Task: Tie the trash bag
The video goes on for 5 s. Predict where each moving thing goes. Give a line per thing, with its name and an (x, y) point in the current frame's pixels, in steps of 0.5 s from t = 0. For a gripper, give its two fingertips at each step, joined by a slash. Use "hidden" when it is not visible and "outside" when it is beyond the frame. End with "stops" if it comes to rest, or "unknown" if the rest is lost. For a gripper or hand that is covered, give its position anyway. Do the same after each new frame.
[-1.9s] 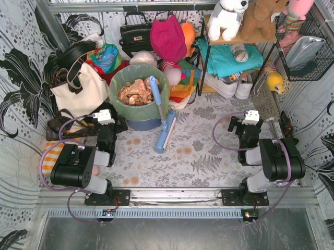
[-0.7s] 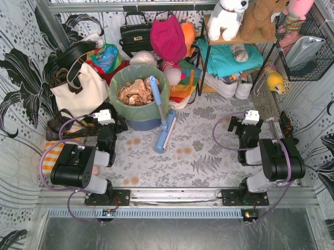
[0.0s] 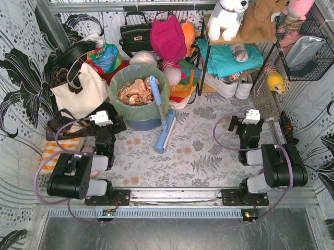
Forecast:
blue sponge mop: (163, 118) (163, 118) (163, 118) (163, 118) (163, 118) (163, 118) (165, 117) (177, 113) (203, 99) (234, 88) (238, 84)
robot's left gripper: (103, 118)/(120, 114) (90, 118)/(106, 109) (88, 108)/(105, 99) (111, 95)/(129, 101) (124, 101)/(139, 111) (121, 103)/(137, 112) stops
robot's right gripper: (234, 119)/(252, 121) (233, 112)/(251, 113) (214, 104)/(229, 98) (183, 101)/(193, 88) (161, 104)/(169, 89) (150, 102)/(156, 90) (152, 96)/(154, 93) (167, 90)/(169, 88) (210, 72)/(214, 72) (242, 61)/(246, 61) (245, 55)/(249, 55)

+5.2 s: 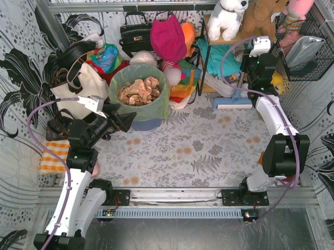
blue trash bin: (140, 97) (140, 97) (140, 97) (140, 97) (140, 97) (140, 98) (145, 103) (157, 112) (172, 129) (175, 137) (176, 139)
green trash bag with crumpled paper: (139, 93) (139, 93) (139, 93) (139, 93) (139, 93) (140, 94) (145, 99) (157, 108) (172, 127) (176, 135) (176, 137)
robot's left gripper: (121, 104)/(137, 112) (118, 103)/(134, 111) (97, 95)/(116, 91) (97, 94)/(114, 89) (102, 93)/(114, 90) (107, 91)/(111, 90) (111, 89)/(111, 89) (128, 105)/(128, 105) (143, 125)/(143, 125) (146, 136)/(147, 136) (144, 138)/(154, 137)
robot's right gripper: (245, 54)/(251, 54) (248, 43)/(266, 43) (193, 56)/(206, 55) (171, 69)/(178, 70) (163, 74)/(166, 74) (160, 77)/(164, 78) (163, 80)/(163, 80) (178, 92)/(178, 92) (196, 113)/(197, 113) (198, 119)/(198, 119) (191, 108)/(200, 108)

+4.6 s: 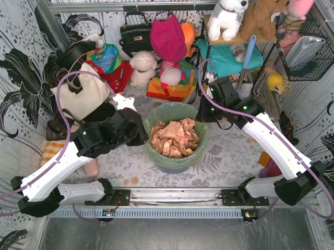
robot's left gripper: (144, 138)/(149, 138) (142, 136)/(153, 135) (141, 135)/(149, 135) (142, 130)/(146, 130) (145, 126)/(149, 126) (146, 126)/(150, 126) (146, 127)/(150, 127) (135, 125)/(142, 124) (121, 146)/(128, 143) (139, 157)/(145, 155) (147, 158)/(154, 156)
robot's right gripper: (196, 118)/(198, 118) (194, 104)/(205, 104) (219, 107)/(232, 109) (214, 135)/(223, 137) (203, 147)/(208, 151) (199, 151)/(202, 154) (199, 154)/(201, 155) (202, 150)/(202, 150) (203, 148)/(203, 148) stops

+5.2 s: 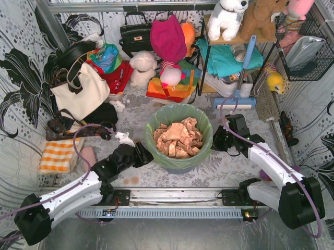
robot's left gripper: (148, 159)/(156, 157) (152, 160)/(156, 159) (151, 156)/(151, 156) (139, 146)/(139, 146) (135, 145)/(136, 144) (139, 150)/(148, 147) (145, 156)/(154, 154) (147, 157)/(155, 155) (148, 150)/(148, 150) (140, 139)/(140, 139) (140, 144)/(140, 144)
robot's right gripper: (205, 146)/(205, 146) (204, 146)/(204, 146) (204, 146)/(204, 146) (205, 146)/(205, 146) (211, 144)/(211, 144) (211, 144)/(211, 144) (210, 145)/(210, 145) (210, 145)/(210, 145) (209, 145)/(209, 145) (204, 144)/(204, 144) (215, 150)/(215, 150)

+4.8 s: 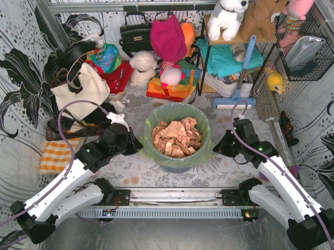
blue trash bin: (176, 137) (177, 140) (174, 136) (171, 130) (173, 135) (174, 138) (174, 139) (174, 139) (174, 139) (175, 142) (175, 144)
green trash bag with crumpled paper: (176, 135) (176, 136) (173, 130) (171, 124) (173, 129) (174, 132) (173, 133) (173, 133) (174, 133) (174, 136) (175, 139)
robot's left gripper: (142, 146)/(142, 146) (138, 141)/(138, 141) (135, 125)/(135, 125) (137, 123)/(137, 123) (136, 138)/(136, 138) (139, 127)/(139, 127) (142, 131)/(142, 131) (142, 131)/(142, 131) (141, 133)/(141, 133) (138, 135)/(138, 135) (143, 124)/(143, 124)
robot's right gripper: (213, 150)/(213, 150) (215, 142)/(215, 142) (207, 126)/(207, 126) (204, 122)/(204, 122) (212, 138)/(212, 138) (211, 118)/(211, 118) (209, 123)/(212, 124) (202, 137)/(209, 140) (205, 141)/(205, 141) (213, 125)/(213, 125) (204, 111)/(204, 111)

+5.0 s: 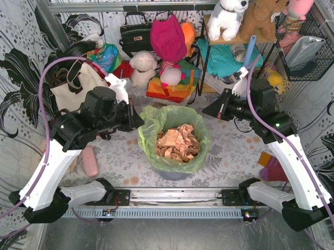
blue trash bin: (175, 144) (175, 144) (175, 144) (173, 140) (171, 133) (174, 139) stops
green trash bag with crumpled paper: (175, 139) (174, 139) (174, 139) (175, 134) (177, 127) (180, 134) (181, 135) (176, 135) (174, 135) (174, 130) (174, 125)
robot's left gripper: (143, 122)/(143, 122) (140, 134)/(140, 134) (143, 135)/(143, 135) (165, 126)/(165, 126) (185, 113)/(185, 113) (172, 119)/(172, 119) (168, 122)/(168, 122) (162, 128)/(162, 128) (162, 121)/(162, 121) (161, 97)/(161, 97) (149, 89)/(152, 100)
robot's right gripper: (203, 110)/(203, 110) (210, 138)/(216, 141) (202, 147)/(202, 147) (200, 143)/(200, 143) (198, 139)/(198, 139) (206, 136)/(206, 136) (213, 136)/(213, 136) (195, 115)/(195, 115) (176, 105)/(176, 105) (193, 95)/(193, 95) (188, 88)/(191, 83)

